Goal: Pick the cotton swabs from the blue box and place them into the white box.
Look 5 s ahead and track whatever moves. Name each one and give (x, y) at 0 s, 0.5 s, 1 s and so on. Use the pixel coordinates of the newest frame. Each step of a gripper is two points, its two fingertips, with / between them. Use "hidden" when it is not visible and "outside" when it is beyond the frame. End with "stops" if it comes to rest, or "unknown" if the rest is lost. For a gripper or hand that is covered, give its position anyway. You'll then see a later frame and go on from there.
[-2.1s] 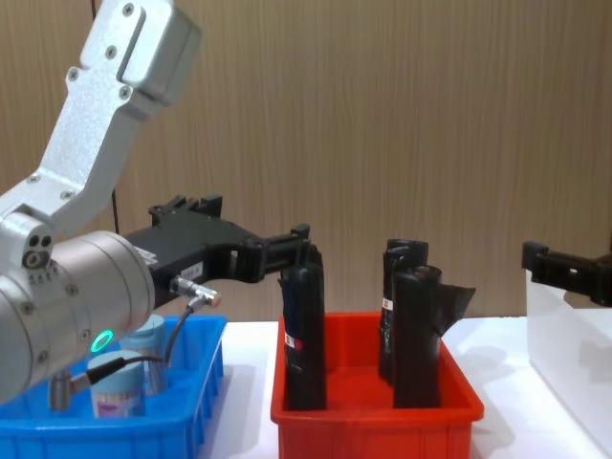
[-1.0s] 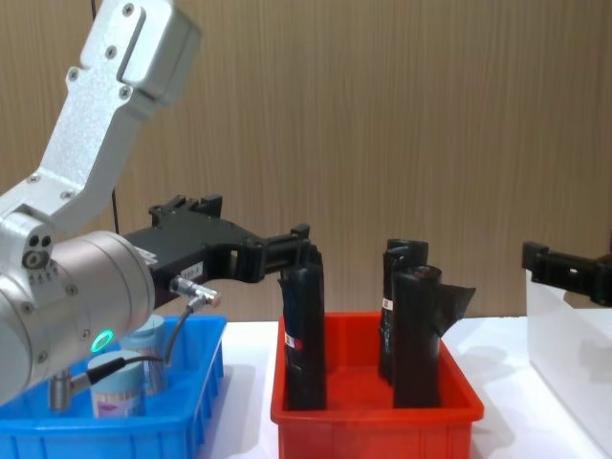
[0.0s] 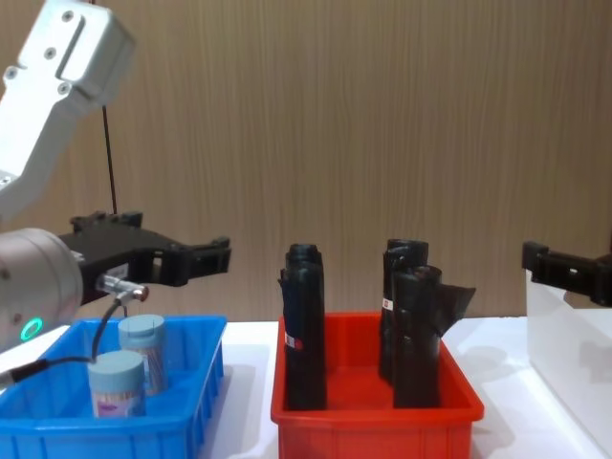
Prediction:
cotton swab jar with blue lid: (118, 390) (118, 390) (118, 390) (118, 390) (118, 390) (118, 390) (118, 390) (119, 388) (125, 376) (155, 299) (230, 219)
left gripper: (226, 253)/(137, 222) (194, 277)/(107, 258) (183, 298)/(103, 290) (177, 311)/(99, 309) (168, 328)/(93, 330) (164, 341)/(92, 343) (159, 355)/(90, 356) (156, 360)/(114, 359) (154, 349)/(122, 345) (185, 271)/(152, 262) (256, 186)/(223, 182)

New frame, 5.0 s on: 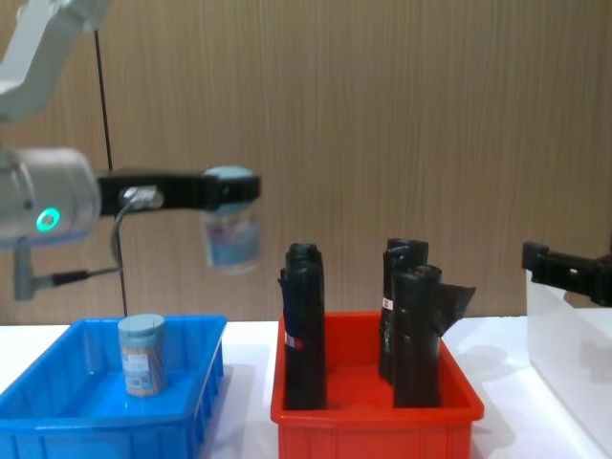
cotton swab jar with blue lid: (230, 219) (335, 167) (425, 137) (476, 122) (494, 119) (500, 118) (501, 118) (502, 118) (502, 118) (499, 117) (495, 117)
left gripper: (256, 186)/(223, 182) (359, 124)/(323, 125) (450, 83)/(409, 89) (501, 66)/(458, 72) (520, 62)/(475, 69) (527, 61)/(481, 68) stops
right gripper: (528, 256)/(610, 239) (528, 256)/(610, 239) (528, 256)/(610, 239) (528, 256)/(610, 239) (526, 252)/(610, 234) (516, 234)/(605, 210) (503, 203)/(591, 172) (494, 176)/(581, 144) (482, 165)/(567, 132) (473, 158)/(546, 129) (469, 151)/(523, 126)

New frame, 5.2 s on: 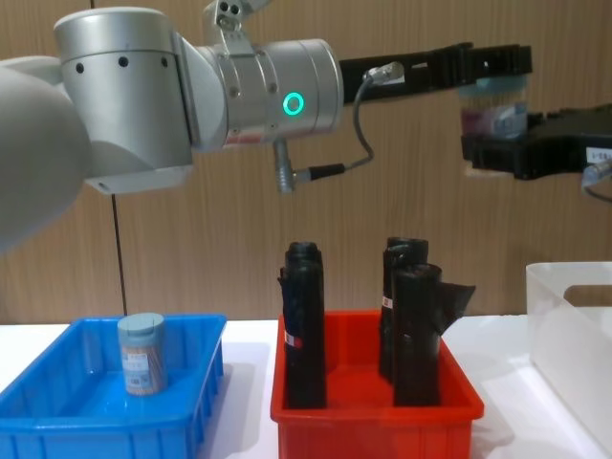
cotton swab jar with blue lid: (493, 117) (505, 128) (516, 140) (555, 169) (602, 201) hidden hidden hidden hidden hidden hidden
left gripper: (527, 58)/(482, 66) (532, 58)/(475, 66) (536, 58)/(467, 65) (539, 58)/(463, 65) (539, 58)/(463, 65) (539, 58)/(463, 65) (539, 58)/(463, 65) (539, 58)/(463, 65) (508, 92)/(436, 93) (435, 153)/(358, 142) (361, 215)/(280, 190)
right gripper: (467, 148)/(514, 125) (478, 159)/(525, 137) (489, 170)/(536, 148) (528, 198)/(571, 176) (577, 229)/(610, 208) outside outside outside outside outside (561, 290)/(610, 276)

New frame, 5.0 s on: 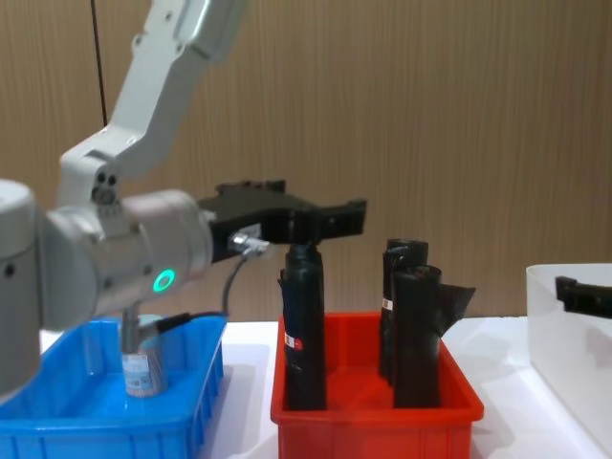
left gripper: (361, 215)/(280, 190) (310, 238)/(222, 204) (304, 241)/(216, 206) stops
right gripper: (561, 290)/(610, 276) (529, 259)/(610, 242) (528, 256)/(610, 239) (509, 263)/(592, 245) (479, 267)/(554, 248) (453, 263)/(516, 247) (427, 263)/(483, 250) (402, 262)/(454, 250) (382, 264)/(428, 251) (373, 266)/(415, 252) (374, 265)/(415, 251)

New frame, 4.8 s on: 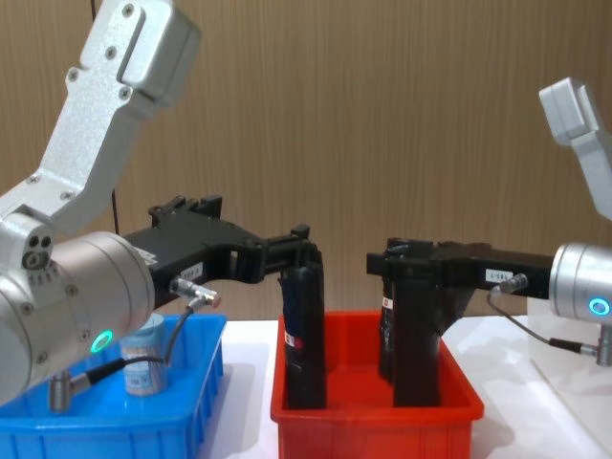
black garbage bag roll: (420, 339) (420, 339) (420, 339) (420, 339) (421, 331) (425, 311) (434, 280) (476, 207) (535, 169) hidden (610, 323)
right gripper: (372, 264)/(414, 251) (377, 266)/(417, 252) (382, 272)/(420, 256) (387, 288)/(422, 271) (394, 286)/(424, 270) (402, 266)/(431, 252) (416, 234)/(444, 222) (457, 159)/(486, 147) (513, 120)/(545, 108) outside outside

